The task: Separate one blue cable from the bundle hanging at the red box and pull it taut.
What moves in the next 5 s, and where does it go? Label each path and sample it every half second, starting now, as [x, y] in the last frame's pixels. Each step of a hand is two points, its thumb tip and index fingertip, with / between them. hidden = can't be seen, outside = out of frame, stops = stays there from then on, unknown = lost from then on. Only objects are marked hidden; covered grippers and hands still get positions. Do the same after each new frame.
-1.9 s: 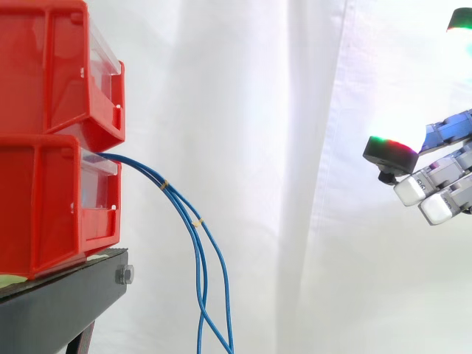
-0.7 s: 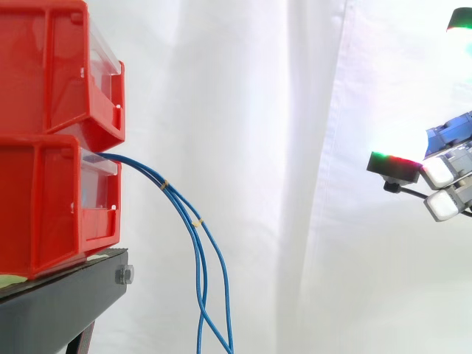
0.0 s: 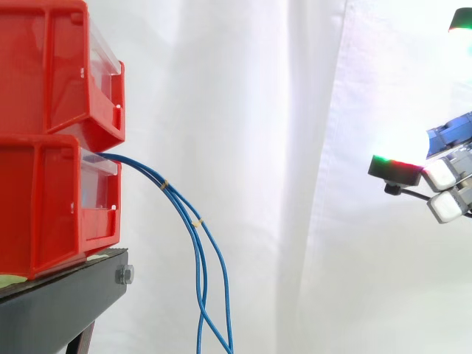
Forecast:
blue cable with small tape marks: [190, 223] [190, 223] [190, 223] [190, 223] [190, 223] [189, 223] [191, 222] [195, 218] [203, 212] [221, 204] [233, 193]
blue cable with yellow tag: [199, 219] [199, 219] [199, 219] [199, 219] [199, 219] [199, 219] [201, 218] [205, 214] [212, 208] [224, 202] [241, 192]
plain blue cable: [190, 230] [190, 230] [190, 230] [190, 230] [190, 230] [190, 230] [191, 230] [193, 230] [198, 231] [207, 231] [232, 228]
five-fingered robot hand: [447, 54]/[392, 136] [392, 90]/[324, 170] [306, 155]/[241, 232] [265, 183]/[197, 254] [244, 171]/[167, 241] [239, 164]/[154, 232] [233, 173]/[149, 233] [228, 174]/[147, 228] [228, 162]/[151, 218] [233, 144]/[160, 201] [234, 134]/[171, 181]

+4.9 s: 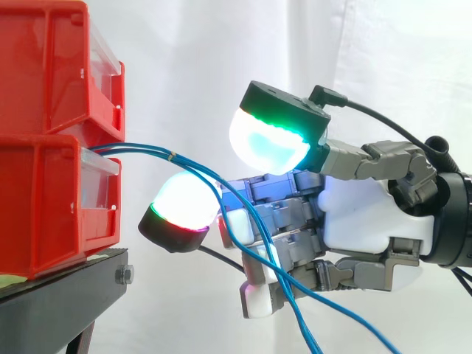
blue cable with small tape marks: [236, 195] [220, 181] [209, 189] [218, 185] [226, 181] [241, 176] [264, 168] [280, 158] [296, 147] [288, 144] [276, 154]
blue cable with yellow tag: [238, 194] [251, 183] [233, 187] [237, 186] [241, 186] [254, 184] [281, 178] [290, 163] [299, 148] [301, 150] [295, 158]
plain blue cable: [229, 230] [247, 219] [227, 231] [235, 226] [244, 222] [260, 217] [288, 211] [291, 180] [295, 149] [299, 160] [291, 176]
five-fingered robot hand: [235, 138]/[171, 185] [231, 117]/[168, 164] [227, 127]/[164, 173] [221, 134]/[172, 168] [216, 140]/[181, 164] [222, 140]/[196, 161] [247, 128]/[223, 162] [249, 117]/[233, 151] [252, 106]/[244, 139] [257, 106]/[245, 137] [264, 129]/[243, 149]

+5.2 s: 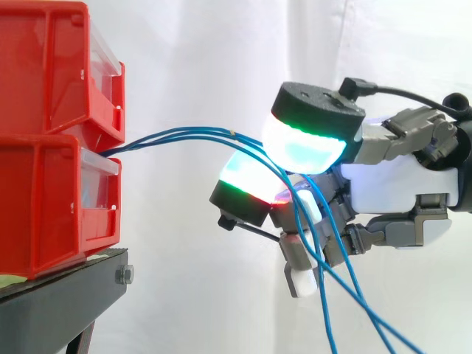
blue cable with small tape marks: [271, 161] [264, 167] [265, 170] [268, 177] [271, 183] [269, 177] [267, 172] [263, 169] stops
blue cable with yellow tag: [291, 162] [282, 174] [282, 175] [287, 183] [293, 192] [295, 186] [296, 181] [297, 183] [296, 195] [280, 213] [221, 233]
plain blue cable: [285, 182] [274, 192] [269, 193] [265, 199] [261, 206] [253, 208] [244, 209] [237, 212] [234, 219] [225, 223] [216, 227]
five-fingered robot hand: [268, 144]/[242, 157] [272, 150]/[242, 171] [262, 149]/[243, 171] [263, 159]/[247, 177] [275, 169]/[253, 187] [276, 156]/[255, 186] [276, 143]/[257, 185] [259, 135]/[256, 185] [266, 161]/[254, 186] [276, 177]/[252, 186] [275, 156]/[253, 186]

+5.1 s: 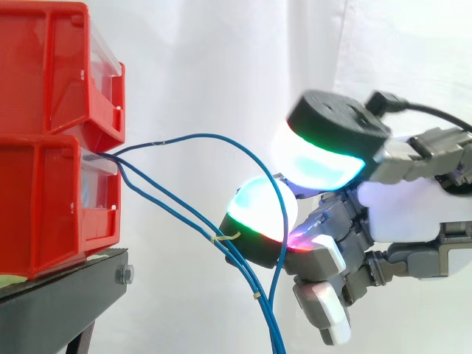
blue cable with small tape marks: [263, 167] [260, 172] [262, 170] [262, 168] [249, 187] [250, 188] [255, 185] [251, 189] [240, 201] [233, 212] [234, 212]
blue cable with yellow tag: [209, 237] [208, 232] [224, 229] [226, 228] [212, 233] [213, 232] [218, 229] stops
plain blue cable: [214, 228] [215, 226] [229, 223] [232, 221] [218, 225] [219, 225] [223, 223] stops
five-fingered robot hand: [275, 152]/[253, 186] [263, 165]/[255, 187] [263, 165]/[262, 181] [262, 163]/[263, 179] [251, 181]/[252, 200] [256, 183]/[255, 204] [264, 180]/[260, 203] [262, 186]/[262, 209] [260, 204]/[264, 229] [260, 220]/[265, 244] [261, 218]/[265, 242]

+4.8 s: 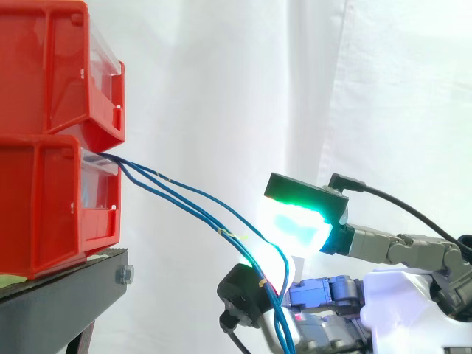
blue cable with small tape marks: [234, 212] [235, 210] [236, 208] [241, 210] [242, 211] [247, 211] [256, 213] [264, 214] [265, 216] [265, 231] [255, 240]
blue cable with yellow tag: [219, 229] [221, 227] [224, 224] [242, 219] [249, 217] [249, 217] [253, 217] [257, 217] [260, 222] [256, 230] [251, 223]
plain blue cable: [223, 225] [225, 223] [227, 221] [259, 201] [275, 207] [273, 218] [274, 218] [271, 214] [262, 218] [258, 226] [270, 226]
five-fingered robot hand: [260, 220]/[265, 244] [262, 216]/[265, 240] [263, 212]/[266, 235] [264, 207]/[267, 231] [264, 209]/[266, 233] [274, 218]/[276, 240] [291, 231]/[293, 248] [308, 239]/[309, 251] [329, 253]/[327, 270] [347, 282]/[343, 302] [400, 333]/[395, 353]

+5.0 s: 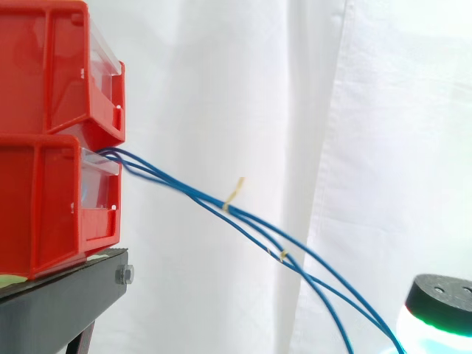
blue cable with small tape marks: [255, 240] [264, 247] [291, 245] [293, 212] [297, 215] [299, 209] [318, 182] [316, 178] [313, 205] [312, 213] [302, 200]
blue cable with yellow tag: [251, 223] [254, 224] [81, 249] [74, 254] [96, 253] [94, 253] [90, 253] stops
plain blue cable: [270, 226] [276, 229] [276, 218] [138, 253] [142, 251] stops
five-fingered robot hand: [400, 333]/[395, 353] [430, 353]/[420, 353] [431, 314]/[419, 335] [434, 251]/[428, 264] [430, 262]/[422, 265] [424, 246]/[414, 255] [395, 201]/[386, 219] [388, 192]/[382, 213] [368, 213]/[369, 236] [358, 216]/[361, 240] [347, 194]/[352, 216]

